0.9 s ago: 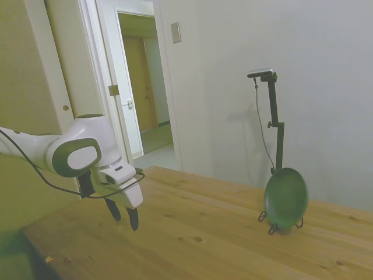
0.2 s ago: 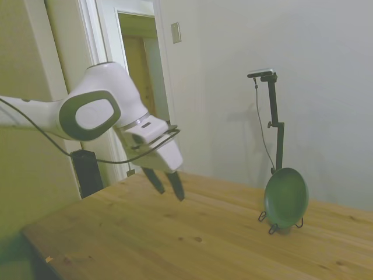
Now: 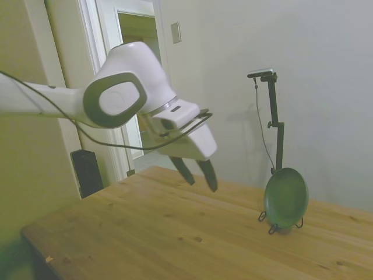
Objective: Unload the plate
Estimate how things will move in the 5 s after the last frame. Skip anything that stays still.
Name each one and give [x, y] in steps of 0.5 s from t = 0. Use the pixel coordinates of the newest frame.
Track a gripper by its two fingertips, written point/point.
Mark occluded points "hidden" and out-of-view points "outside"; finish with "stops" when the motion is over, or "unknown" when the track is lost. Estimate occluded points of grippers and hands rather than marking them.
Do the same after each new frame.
green plate: [286, 198] [286, 198] [286, 198] [286, 198] [286, 198] [286, 198] [287, 199] [281, 191] [272, 180] [230, 182] [189, 184]
gripper: [221, 186]/[200, 180] [269, 179]/[244, 174] [312, 181]/[284, 178] [325, 185]/[297, 182] [324, 191]/[297, 188] [322, 190]/[297, 189] [318, 193]/[305, 193] [311, 194]/[307, 194] [293, 167]/[293, 167] [245, 143]/[245, 143] [210, 182]/[210, 182]

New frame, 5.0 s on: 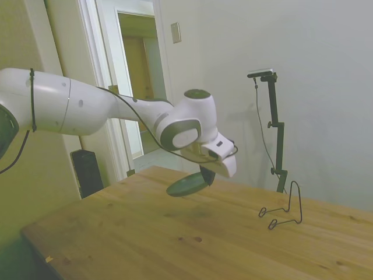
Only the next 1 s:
green plate: [189, 184] [189, 201] [190, 217]
gripper: [210, 182]/[210, 182] [212, 220]/[212, 220] [214, 224]/[214, 224]

